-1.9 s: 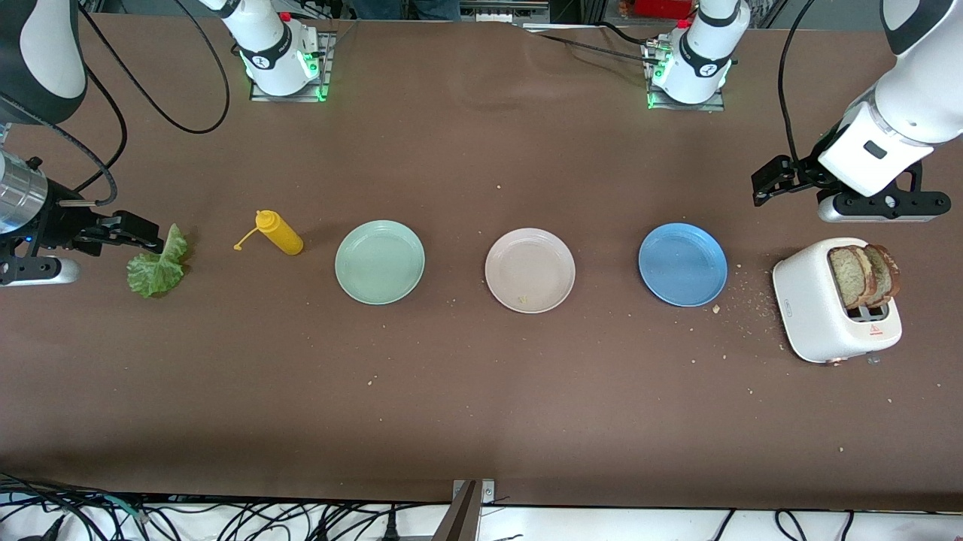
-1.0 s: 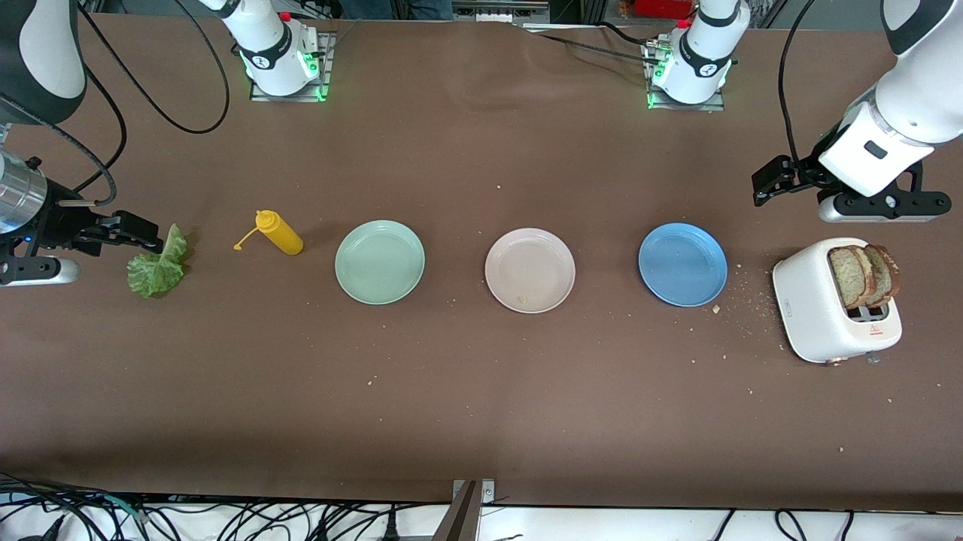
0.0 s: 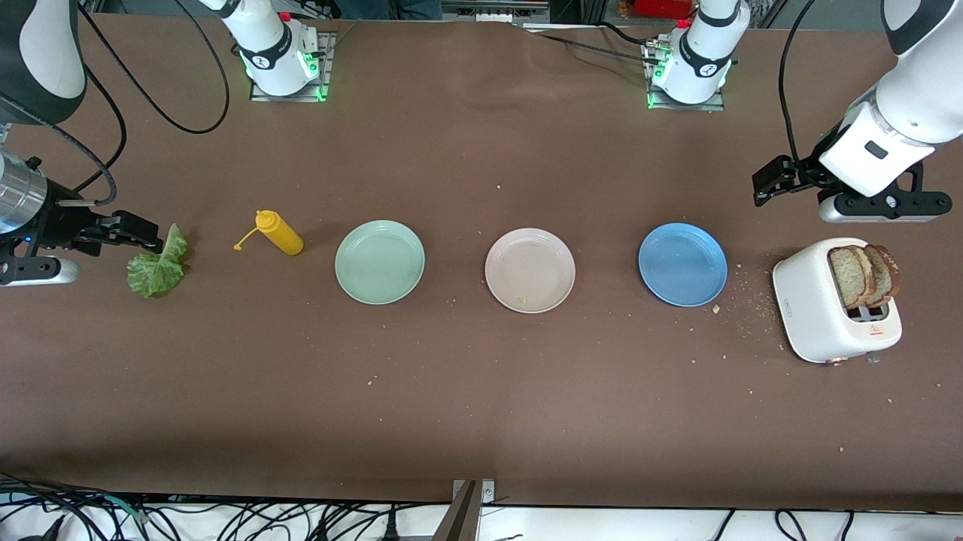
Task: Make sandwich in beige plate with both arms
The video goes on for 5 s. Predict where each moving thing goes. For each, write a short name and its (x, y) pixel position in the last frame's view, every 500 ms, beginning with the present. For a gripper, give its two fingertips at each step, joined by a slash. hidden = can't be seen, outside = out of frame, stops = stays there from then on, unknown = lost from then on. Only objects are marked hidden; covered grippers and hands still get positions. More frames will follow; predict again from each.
robot's left gripper: (758, 199)/(816, 200) (758, 199)/(816, 200) (758, 199)/(816, 200) (758, 199)/(816, 200) (758, 199)/(816, 200) (758, 199)/(816, 200) (758, 199)/(816, 200) (758, 199)/(816, 200) (759, 200)/(817, 200) (745, 201)/(801, 201) (764, 232)/(817, 235)

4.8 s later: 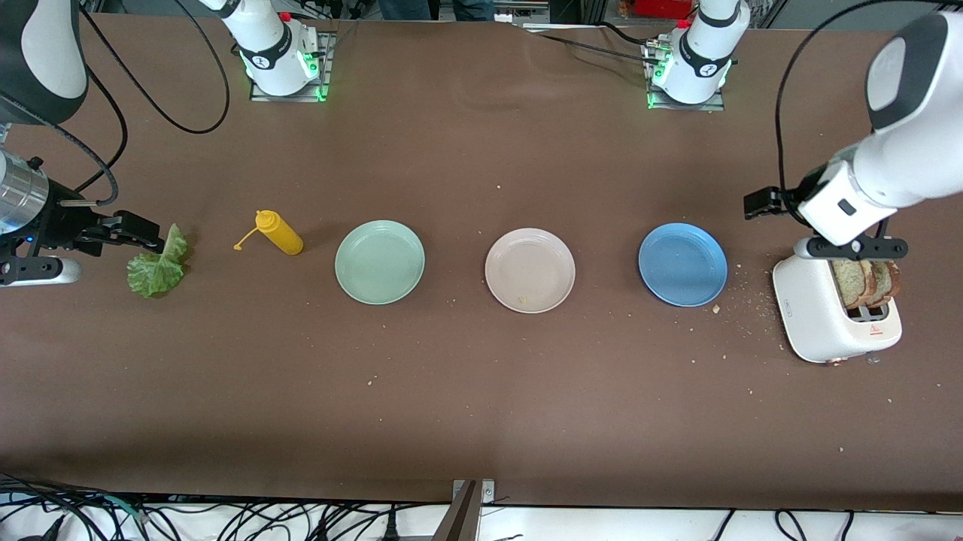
bread slice: (852, 277) (852, 277) (852, 277) (852, 277) (852, 276) (852, 272) (863, 242) (744, 234) (619, 243) (554, 260) (535, 265)
robot's left gripper: (749, 213)/(803, 215) (801, 261)/(856, 260) (824, 281)/(872, 276) (831, 283)/(878, 279) (834, 276)/(859, 273) (854, 266)/(860, 266) (882, 229)/(888, 228) (763, 224)/(767, 224) (627, 239)/(629, 239) (564, 262)/(565, 263) (551, 264)/(552, 266)
robot's right gripper: (101, 251)/(158, 248) (103, 251)/(160, 248) (104, 251)/(161, 248) (105, 251)/(161, 248) (105, 251)/(162, 248) (105, 251)/(162, 248) (106, 252)/(163, 249) (111, 253)/(168, 249) (119, 264)/(174, 243) (123, 270)/(159, 227) (152, 261)/(168, 213)

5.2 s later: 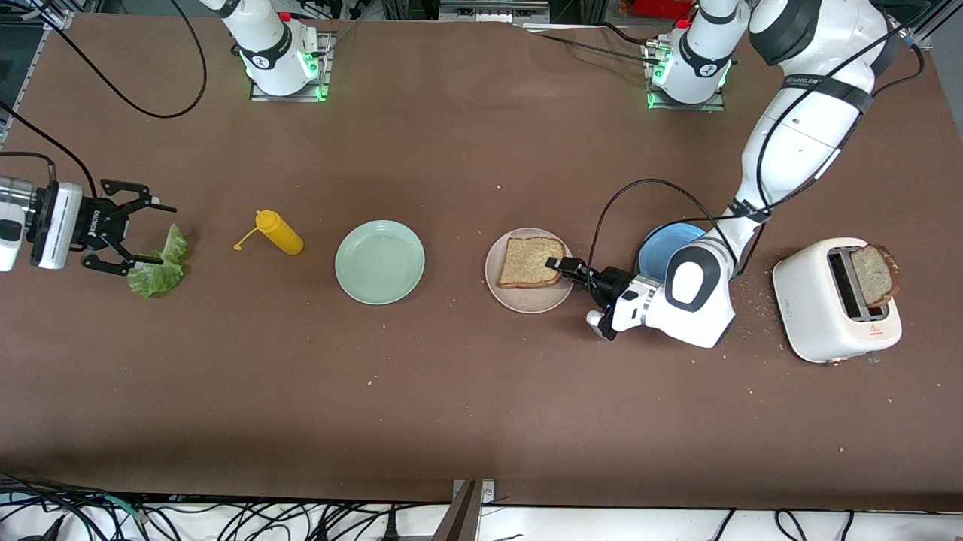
yellow mustard bottle: (278, 233) (278, 233) (278, 233) (278, 233) (278, 233) (278, 233) (278, 233) (278, 233) (278, 236) (278, 255) (304, 274)
robot's left gripper: (547, 261)/(549, 263) (550, 258)/(559, 270) (564, 253)/(586, 275) (586, 250)/(618, 273) (633, 218)/(684, 239) (717, 201)/(776, 215) (766, 212)/(825, 223) (765, 213)/(824, 224) (774, 209)/(834, 219) (771, 207)/(832, 217) (767, 206)/(828, 216)
robot's right gripper: (163, 260)/(175, 212) (187, 264)/(195, 219) (199, 265)/(204, 220) (214, 267)/(217, 223) (233, 259)/(231, 216) (244, 249)/(239, 209) (257, 242)/(252, 203) (277, 248)/(273, 209) (288, 248)/(286, 220) (289, 258)/(288, 245) (303, 285)/(303, 281)

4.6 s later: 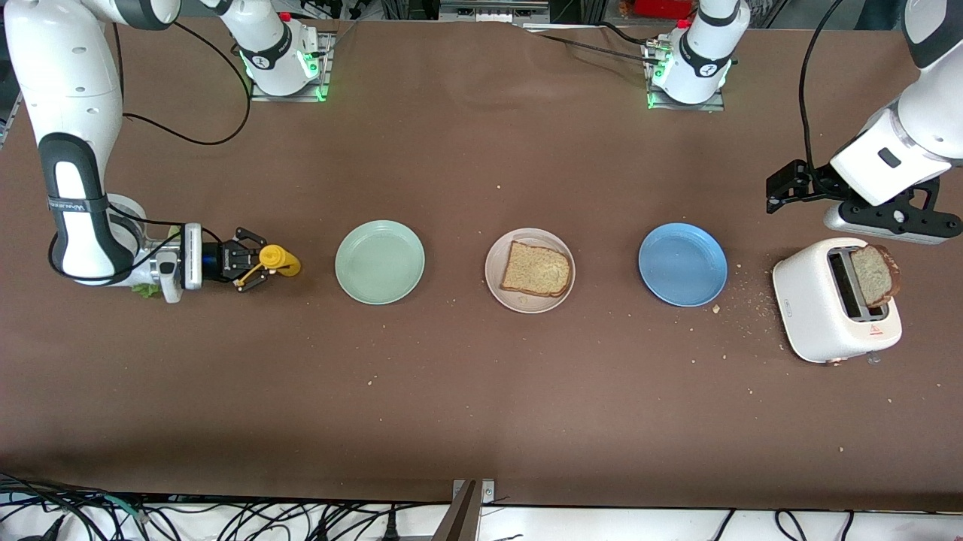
yellow mustard bottle: (278, 260) (311, 278) (343, 296) (372, 302) (397, 291) (403, 275) (436, 260) (443, 253) (446, 252) (449, 251) (425, 258)
robot's left gripper: (771, 207)/(832, 217) (766, 206)/(827, 216) (765, 204)/(826, 215) (764, 202)/(824, 212) (763, 199)/(823, 210) (758, 195)/(819, 206) stops
robot's right gripper: (289, 264)/(289, 252) (306, 291)/(306, 287) (335, 307)/(336, 303) (360, 304)/(362, 300) (385, 289)/(388, 285) (398, 284)/(400, 281) (434, 267)/(435, 265) (440, 262)/(441, 260) (449, 250)/(450, 248) (449, 252)/(450, 251) (428, 266)/(429, 264)

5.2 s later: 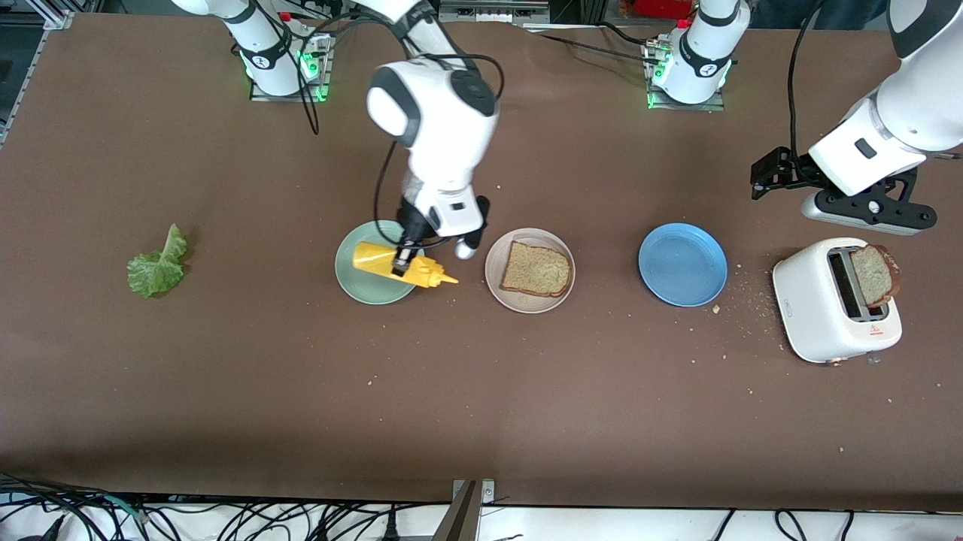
yellow mustard bottle: (399, 266) (341, 282) (281, 285) (245, 270) (238, 259) (248, 260) (257, 261) stops
robot's right gripper: (399, 273)/(400, 270) (327, 292)/(330, 288) (279, 285)/(281, 280) (243, 263)/(244, 258) (253, 257)/(253, 253) (259, 259)/(258, 255) (268, 260)/(268, 256) stops

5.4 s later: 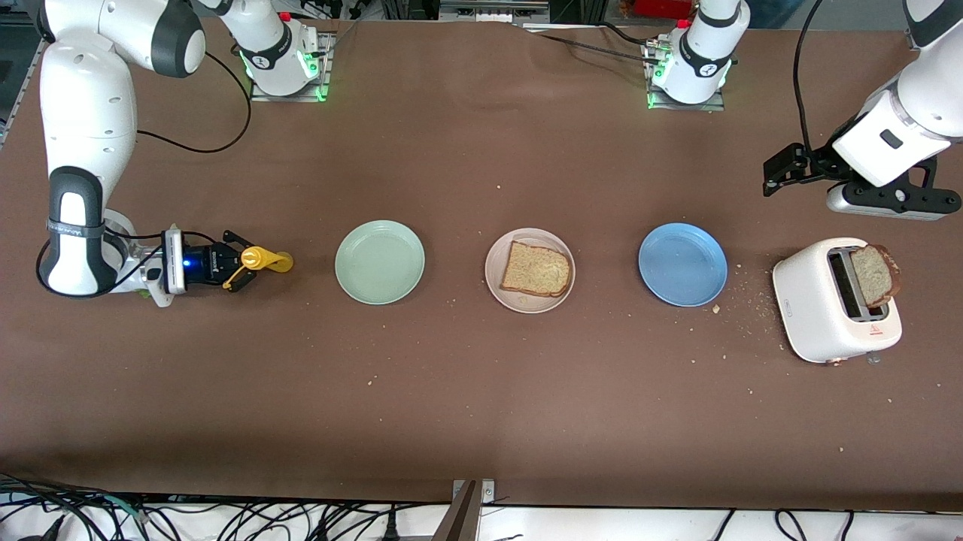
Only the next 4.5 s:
robot's right gripper: (276, 259)/(276, 255) (276, 266)/(275, 247) (271, 277)/(267, 238) (267, 277)/(264, 237) (255, 276)/(251, 236) (226, 279)/(222, 239) (192, 281)/(187, 240) (150, 275)/(145, 233) (95, 259)/(102, 225) (48, 282)/(86, 255)

